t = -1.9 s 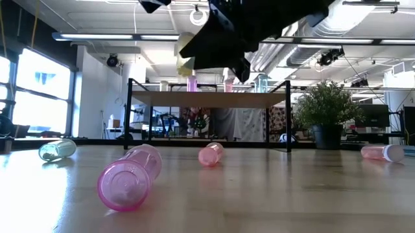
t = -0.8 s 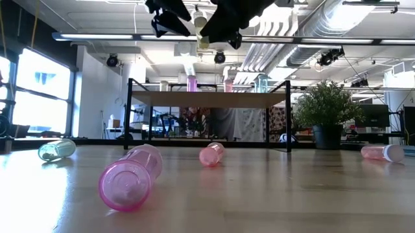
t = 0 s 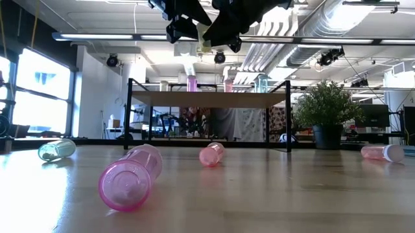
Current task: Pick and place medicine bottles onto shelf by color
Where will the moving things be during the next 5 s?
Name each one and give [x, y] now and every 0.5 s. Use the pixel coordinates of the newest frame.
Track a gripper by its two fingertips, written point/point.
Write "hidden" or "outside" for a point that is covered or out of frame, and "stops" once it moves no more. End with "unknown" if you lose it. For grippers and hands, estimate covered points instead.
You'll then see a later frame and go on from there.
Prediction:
yellow medicine bottle: [204, 37] [205, 37] [205, 37] [204, 37] [191, 40] [170, 51] [165, 62] [163, 74] [161, 83] stops
robot's left gripper: [207, 39]/[210, 26] [207, 38]/[209, 29] [207, 37]/[208, 30] [207, 37]/[208, 30] [195, 39]/[197, 34] [171, 44]/[174, 40] [163, 71]/[166, 69] [160, 79]/[163, 77] [162, 83]/[165, 81] [162, 83]/[165, 81] [162, 79]/[167, 76]
robot's right gripper: [205, 40]/[205, 45] [205, 40]/[205, 45] [205, 40]/[205, 45] [204, 40]/[205, 48] [209, 38]/[212, 49] [209, 24]/[212, 35] [216, 19]/[220, 27] stops

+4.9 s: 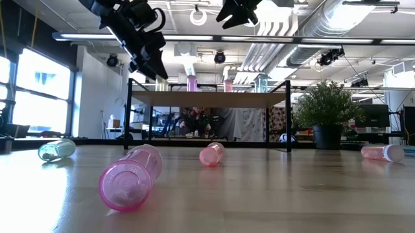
salmon-pink medicine bottle: [211, 155] [211, 155] [211, 155] [211, 155] [211, 155] [211, 155] [211, 155] [210, 154] [207, 154] [207, 154] [210, 140]
robot's left gripper: [161, 82]/[166, 79] [149, 70]/[154, 65] [145, 49]/[153, 39] [147, 40]/[159, 29] [160, 59]/[176, 48] [173, 102]/[196, 93] [189, 143]/[216, 135] [189, 166]/[214, 164] [189, 166]/[205, 166] [190, 166]/[200, 166] [185, 163]/[192, 164]
robot's right gripper: [218, 22]/[223, 28] [220, 25]/[226, 31] [223, 28]/[229, 35] [233, 29]/[241, 36] [247, 33]/[256, 39] [249, 34]/[258, 41] [248, 34]/[258, 40] [248, 34]/[258, 41] [249, 34]/[258, 41] [250, 35]/[260, 42] [255, 37]/[264, 43]

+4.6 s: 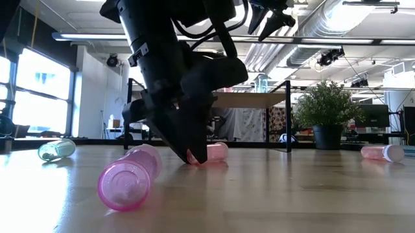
salmon-pink medicine bottle: [207, 153] [211, 137] [214, 120] [217, 95] [220, 57] [222, 19] [226, 17] [229, 14] [231, 13] stops
robot's left gripper: [190, 166]/[199, 166] [184, 164]/[191, 164] [182, 159]/[187, 158] [199, 103]/[205, 98] [213, 40]/[219, 33] [216, 32]/[222, 27] [221, 31]/[227, 28] [225, 25]/[230, 23] stops
robot's right gripper: [250, 35]/[260, 42] [257, 38]/[265, 44] [263, 39]/[270, 45] [264, 30]/[268, 41] [258, 9]/[259, 26] outside/[240, 13] outside/[233, 15] outside/[234, 17] [230, 3]/[236, 21] [232, 7]/[236, 18] [231, 9]/[235, 18]

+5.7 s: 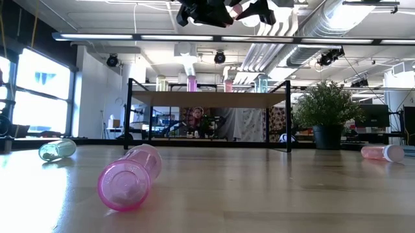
salmon-pink medicine bottle: [233, 15] [233, 15] [234, 17] [233, 31] [231, 49] [230, 66] [230, 78] [229, 83] stops
robot's left gripper: [227, 25]/[232, 23] [227, 25]/[232, 23] [227, 26]/[234, 23] [210, 30]/[219, 26] [190, 25]/[195, 17] [182, 34]/[186, 26] [179, 49]/[183, 41] [180, 48]/[184, 39] [180, 48]/[184, 40] [180, 48]/[184, 40] [172, 54]/[177, 45]
robot's right gripper: [231, 8]/[236, 20] [232, 10]/[236, 18] [232, 11]/[236, 19] [235, 21]/[239, 27] [230, 33]/[233, 36] [229, 59]/[229, 60] [226, 73]/[227, 73] [226, 79]/[226, 79] [227, 80]/[228, 80] [225, 74]/[226, 74] [223, 55]/[226, 57]

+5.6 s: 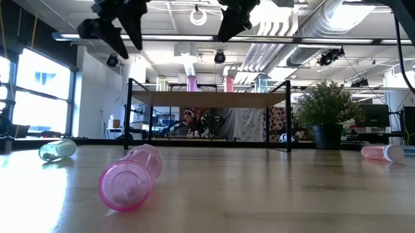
green medicine bottle: [57, 150] [57, 150] [57, 150] [57, 150] [57, 150] [57, 150] [68, 141] [94, 118] [123, 90] [153, 56] [184, 21]
robot's left gripper: [130, 60]/[142, 52] [93, 52]/[111, 44] [55, 75]/[83, 72] [36, 111]/[69, 114] [37, 136]/[70, 141] [34, 155]/[66, 162] [45, 160]/[62, 164] [61, 150]/[73, 153] [132, 91]/[140, 88] [187, 28]/[192, 22] [202, 11]/[204, 5]
robot's right gripper: [219, 39]/[223, 42] [220, 40]/[224, 43] [221, 41]/[224, 43] [221, 41]/[223, 43] [221, 41]/[223, 43] [221, 41]/[223, 43] [221, 41]/[223, 43] [222, 39]/[225, 41] [227, 18]/[229, 24] outside/[227, 7] outside

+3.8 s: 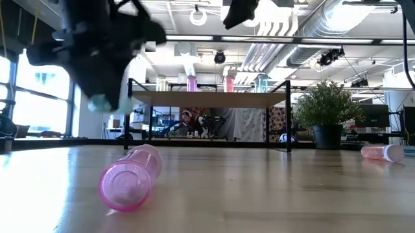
green medicine bottle: [110, 104] [141, 70] [172, 35] [202, 1] hidden hidden hidden hidden hidden hidden [287, 1]
robot's left gripper: [100, 118]/[110, 118] [171, 49]/[177, 45] [198, 12]/[201, 6] [207, 2]/outside outside outside outside outside outside [205, 3]/outside [204, 4]/outside
robot's right gripper: [225, 25]/[227, 29] [226, 1]/[228, 11] outside outside outside outside outside outside outside outside outside/[282, 1]

